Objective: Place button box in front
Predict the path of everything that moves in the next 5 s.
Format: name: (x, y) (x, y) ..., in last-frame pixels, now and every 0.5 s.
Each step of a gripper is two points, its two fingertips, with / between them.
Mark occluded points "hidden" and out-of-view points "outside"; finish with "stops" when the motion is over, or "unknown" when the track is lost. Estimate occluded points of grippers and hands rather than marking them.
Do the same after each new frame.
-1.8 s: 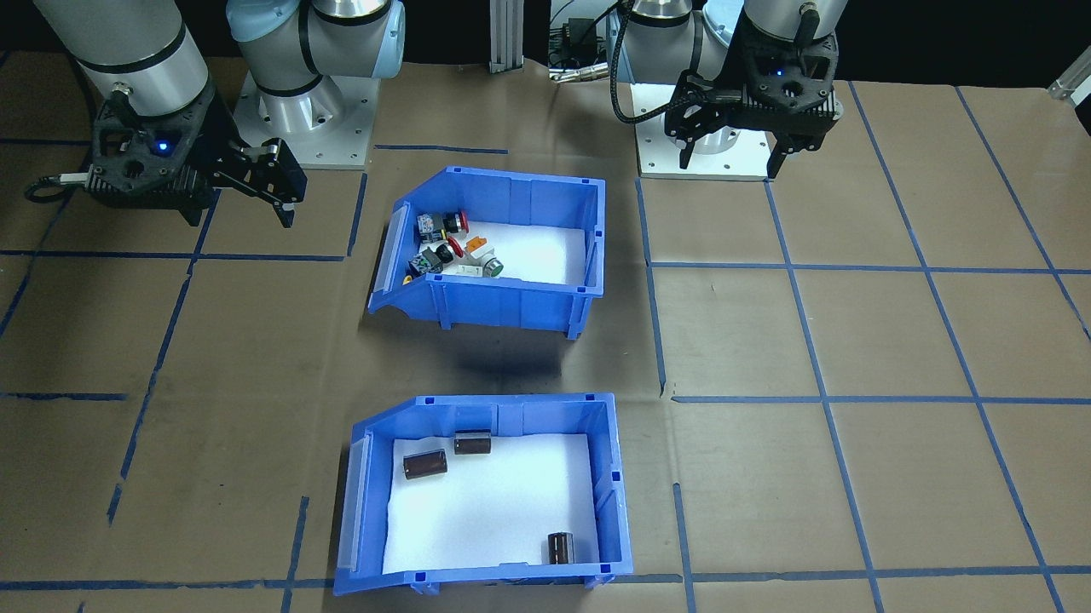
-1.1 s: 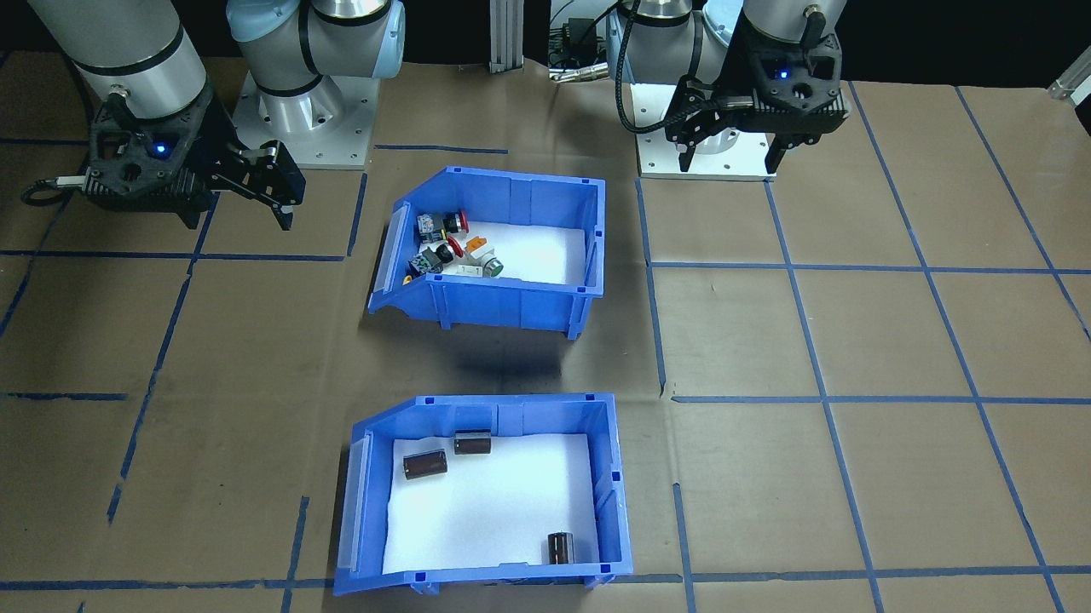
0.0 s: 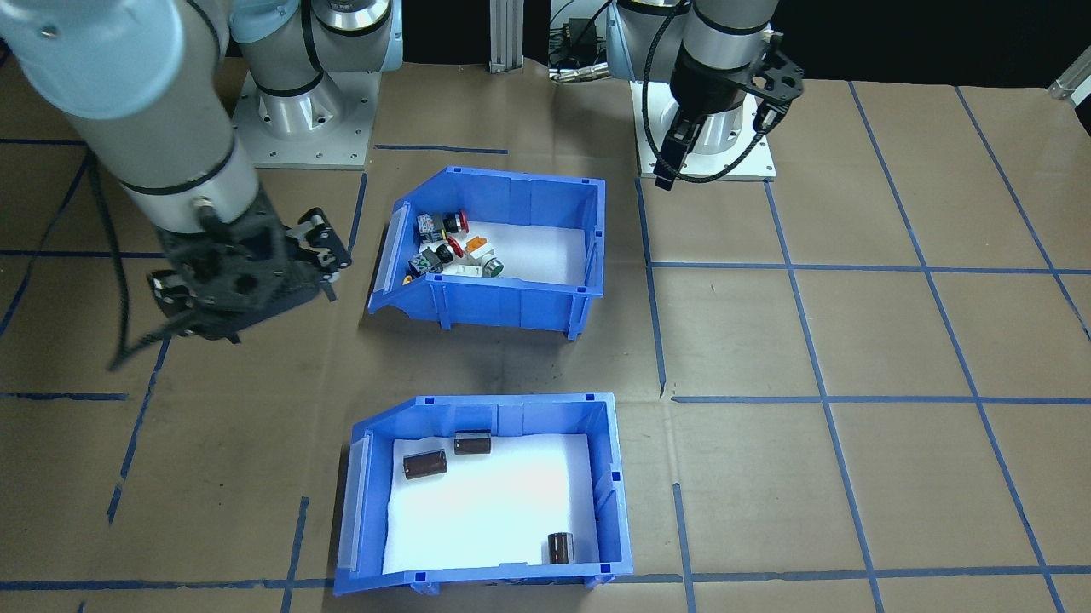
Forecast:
blue bin of push buttons: (491, 252) (491, 252) (491, 252) (491, 252) (491, 252) (492, 253) (494, 253) (507, 281) (529, 328) (546, 377) (518, 456)
blue bin of dark capacitors: (486, 492) (486, 492) (486, 492) (486, 492) (485, 493) (474, 500) (463, 506) (376, 504) (237, 496) (113, 484) (114, 440)
left gripper: (234, 341)/(331, 298) (332, 377)/(390, 348) (431, 414)/(449, 399) (482, 434)/(486, 421) (514, 448)/(514, 434) (504, 446)/(504, 435) (495, 444)/(495, 436) (383, 434)/(384, 427) (203, 420)/(204, 413) (41, 403)/(43, 396) (39, 361)/(42, 354)
right gripper: (663, 187)/(723, 146) (606, 192)/(642, 157) (550, 196)/(562, 168) (532, 201)/(537, 177) (526, 204)/(530, 186) (524, 204)/(526, 190) (521, 203)/(522, 194) (532, 228)/(532, 221) (552, 271)/(553, 264) (567, 318)/(569, 311) (541, 397)/(543, 390)

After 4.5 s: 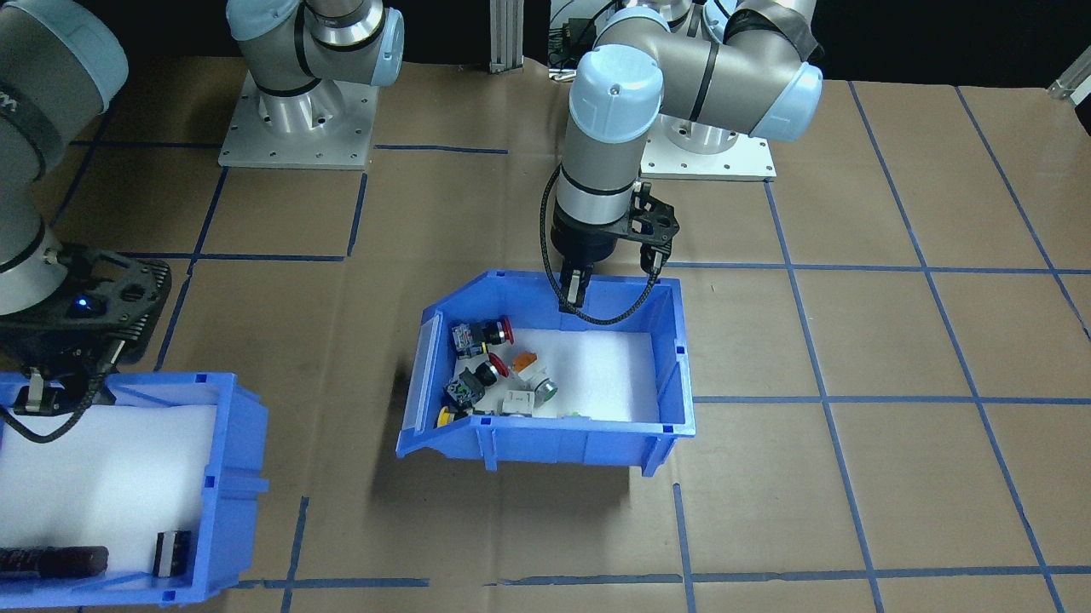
blue bin of push buttons: (549, 370) (520, 448) (497, 502) (486, 507) (482, 505) stops
blue bin of dark capacitors: (112, 489) (114, 444) (117, 409) (125, 396) (134, 376) (148, 351) (177, 322) (206, 293) (257, 279) (313, 271) (346, 267)
left gripper: (41, 407)/(43, 400) (39, 365)/(42, 358) (44, 332)/(47, 325) (62, 317)/(65, 310) (78, 298)/(81, 291) (98, 275)/(102, 268) (134, 246)/(137, 239) (169, 216)/(172, 210) (238, 209)/(240, 202) (318, 208)/(318, 201) (356, 204)/(356, 197)
right gripper: (569, 310)/(571, 303) (544, 389)/(546, 383) (523, 446)/(524, 439) (510, 455)/(512, 448) (504, 452)/(506, 446) (502, 446)/(504, 438) (506, 446)/(511, 433) (509, 446)/(517, 429) (547, 342)/(586, 327) (596, 206)/(676, 196) (643, 143)/(728, 146)

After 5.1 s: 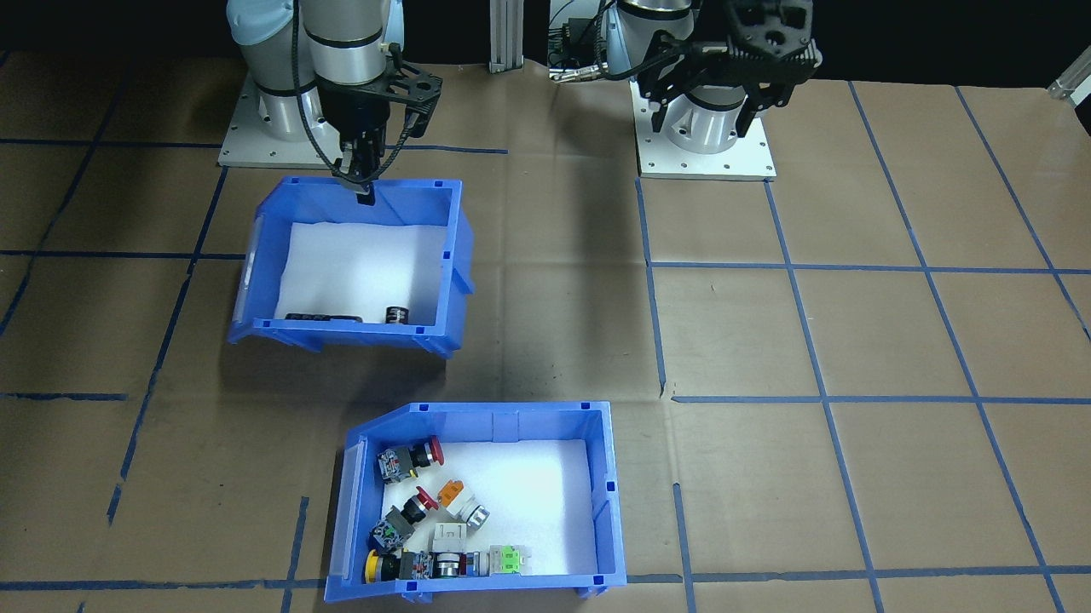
blue bin of dark capacitors: (355, 266) (414, 275) (428, 280) (435, 285) stops
left gripper: (365, 203)/(365, 196) (429, 213)/(429, 207) (445, 219)/(445, 212) (454, 225)/(456, 217) (445, 227)/(452, 214) (405, 224)/(427, 198) (365, 222)/(402, 182) (307, 212)/(364, 184) (248, 202)/(324, 189) (195, 195)/(289, 195) (203, 219)/(295, 221)
right gripper: (656, 129)/(742, 136) (670, 155)/(757, 165) (673, 164)/(761, 175) (675, 171)/(764, 183) (679, 176)/(767, 188) (683, 178)/(771, 190) (688, 180)/(775, 192) (693, 180)/(780, 191) (698, 179)/(786, 189) stops

